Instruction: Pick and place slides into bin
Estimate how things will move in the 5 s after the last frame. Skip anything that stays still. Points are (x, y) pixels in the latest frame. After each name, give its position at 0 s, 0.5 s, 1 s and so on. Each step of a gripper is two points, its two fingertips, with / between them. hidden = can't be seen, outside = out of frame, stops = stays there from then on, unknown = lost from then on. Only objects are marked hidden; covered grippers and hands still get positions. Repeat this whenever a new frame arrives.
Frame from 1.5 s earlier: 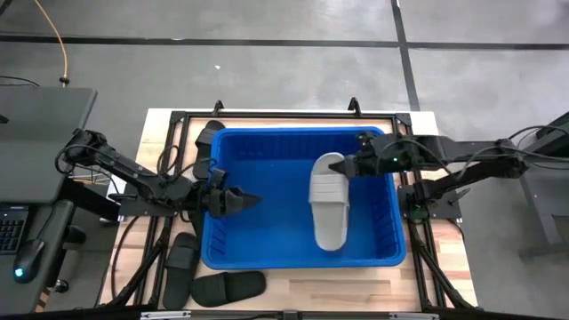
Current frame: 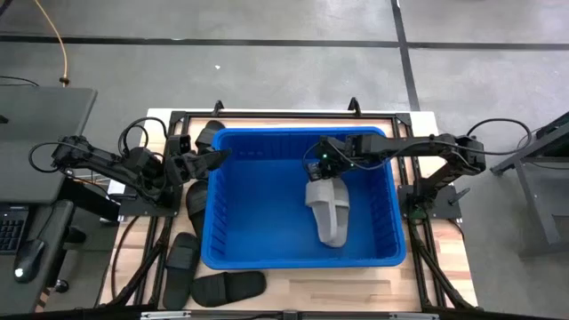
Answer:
white slide sandal: (325, 204) (326, 204) (327, 204) (335, 206) (343, 208) (350, 208) (356, 212) (358, 214) (357, 211) (349, 214) (336, 221)
white slide sandal: (335, 211) (340, 212) (344, 212) (347, 213) (351, 214) (357, 215) (361, 218) (364, 225) stops
right gripper: (318, 181)/(323, 182) (318, 181)/(323, 182) (318, 181)/(324, 182) (327, 185)/(333, 184) (334, 186)/(341, 184) (336, 179)/(346, 177) (340, 179)/(352, 176) (346, 184)/(358, 181) (348, 184)/(362, 180) (345, 178)/(367, 173) (340, 170)/(373, 164)

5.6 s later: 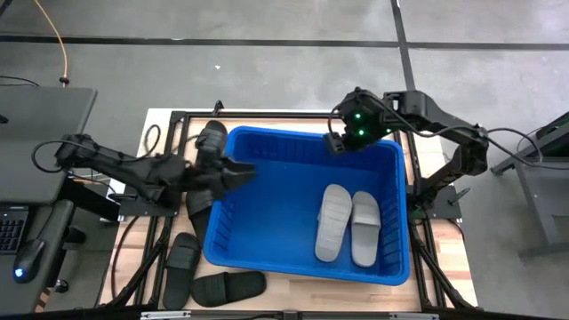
white slide sandal: (333, 222) (333, 222) (333, 222) (333, 222) (333, 222) (333, 222) (335, 224) (336, 230) stops
left gripper: (257, 175)/(255, 166) (300, 196)/(297, 182) (306, 205)/(315, 193) (310, 204)/(320, 192) (314, 202)/(322, 190) (320, 200)/(328, 192) (326, 198)/(333, 192) (331, 204)/(331, 198) (329, 212)/(326, 206) (317, 215)/(319, 209) (320, 212)/(324, 205)
right gripper: (333, 154)/(356, 149) (341, 187)/(356, 193) (344, 187)/(367, 200) (342, 182)/(367, 199) (340, 180)/(365, 198) (339, 179)/(364, 197) (337, 177)/(363, 196) (336, 177)/(363, 196) (335, 177)/(363, 197) stops

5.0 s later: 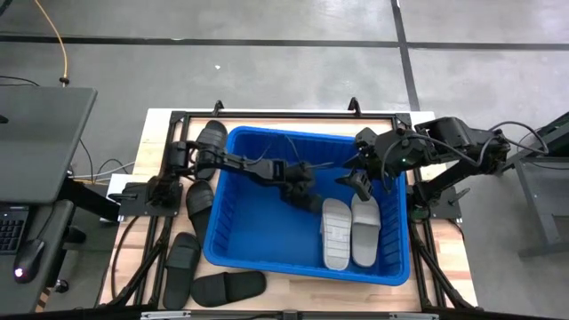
white slide sandal: (336, 234) (336, 234) (338, 219) (341, 203) (341, 189) (323, 177) (275, 171) (268, 180) (266, 183) (259, 182) (261, 180)
left gripper: (320, 212)/(324, 205) (333, 218)/(333, 204) (335, 201)/(335, 190) (338, 185)/(337, 177) (337, 169)/(336, 163) (311, 154)/(313, 147) (249, 145)/(264, 140) (242, 150)/(256, 145) (240, 153)/(254, 148) (234, 149)/(249, 145) (240, 146)/(252, 140)
right gripper: (335, 180)/(365, 200) (334, 180)/(365, 200) (337, 175)/(366, 195) (341, 170)/(367, 190) (352, 161)/(370, 180) (382, 146)/(378, 160) (365, 169)/(368, 179) (335, 178)/(338, 184) (313, 199)/(311, 207) (307, 194)/(300, 212) (317, 181)/(306, 203)

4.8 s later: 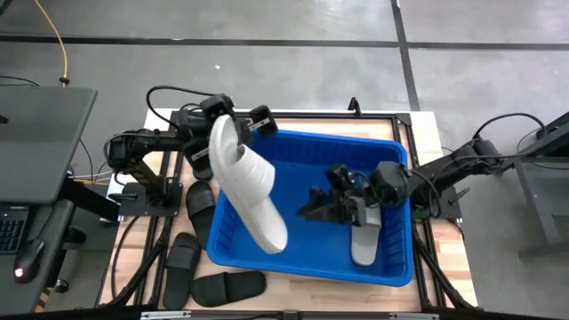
white slide sandal: (247, 183) (281, 176) (309, 168) (314, 164) (320, 164) (346, 170) (357, 173) (331, 195) (337, 196) (351, 193) (356, 195)
left gripper: (226, 147)/(241, 142) (260, 144)/(268, 137) (289, 141)/(290, 132) (295, 138)/(295, 130) (300, 140)/(301, 131) (295, 129)/(308, 121) (288, 119)/(305, 108) (279, 114)/(296, 104) (273, 116)/(291, 109) (271, 121)/(288, 114) (293, 136)/(302, 134)
right gripper: (309, 191)/(297, 212) (328, 166)/(319, 188) (342, 147)/(335, 168) (340, 147)/(333, 169) (341, 147)/(339, 166) (362, 157)/(358, 174) (373, 162)/(368, 178) (347, 180)/(344, 191) (349, 181)/(348, 188) (358, 176)/(357, 183) (363, 178)/(360, 185)

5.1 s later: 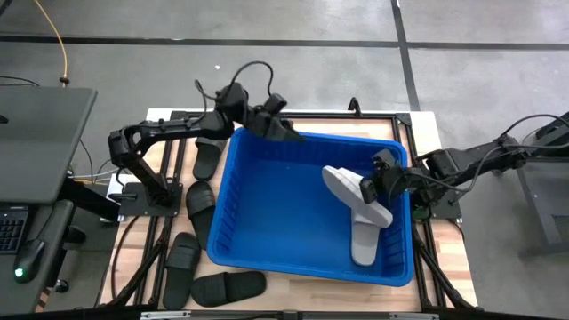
white slide sandal: (357, 196) (359, 193) (355, 192) (347, 197) (341, 202) (337, 208) (332, 215) (332, 195) (335, 200) (345, 206) (353, 216)
left gripper: (299, 140)/(305, 139) (307, 165)/(312, 161) (309, 176)/(314, 170) (306, 179)/(312, 174) (303, 183)/(311, 179) (301, 186)/(310, 184) (298, 190)/(307, 191) (299, 173)/(307, 174) (306, 175)/(317, 175) (302, 181)/(330, 180) (305, 193)/(340, 191)
right gripper: (364, 179)/(360, 186) (365, 176)/(362, 185) (361, 178)/(358, 188) (352, 184)/(350, 195) (346, 188)/(345, 199) (347, 190)/(346, 205) (353, 192)/(350, 212) (365, 185)/(356, 200) (368, 180)/(357, 192) (367, 180)/(356, 190) (366, 196)/(356, 207)

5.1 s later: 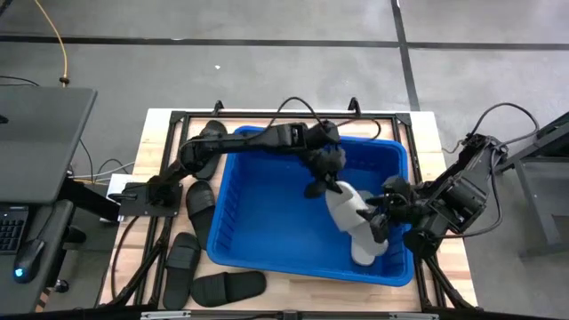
white slide sandal: (355, 218) (358, 224) (359, 224) (360, 223) (358, 222) (354, 221) (356, 212) (361, 214) (362, 220) (366, 231) (366, 230)
left gripper: (306, 196)/(341, 193) (308, 201)/(345, 198) (309, 201)/(346, 198) (308, 200)/(346, 197) (307, 199)/(344, 196) (306, 200)/(342, 196) (309, 191)/(342, 188) (307, 190)/(339, 193) (300, 188)/(334, 198) stops
right gripper: (365, 200)/(357, 212) (365, 199)/(366, 211) (353, 190)/(362, 207) (346, 194)/(358, 210) (343, 189)/(355, 203) (347, 191)/(358, 207) (352, 184)/(362, 199) (351, 185)/(360, 197) (346, 192)/(355, 197) (356, 199)/(366, 200) (355, 196)/(366, 196)

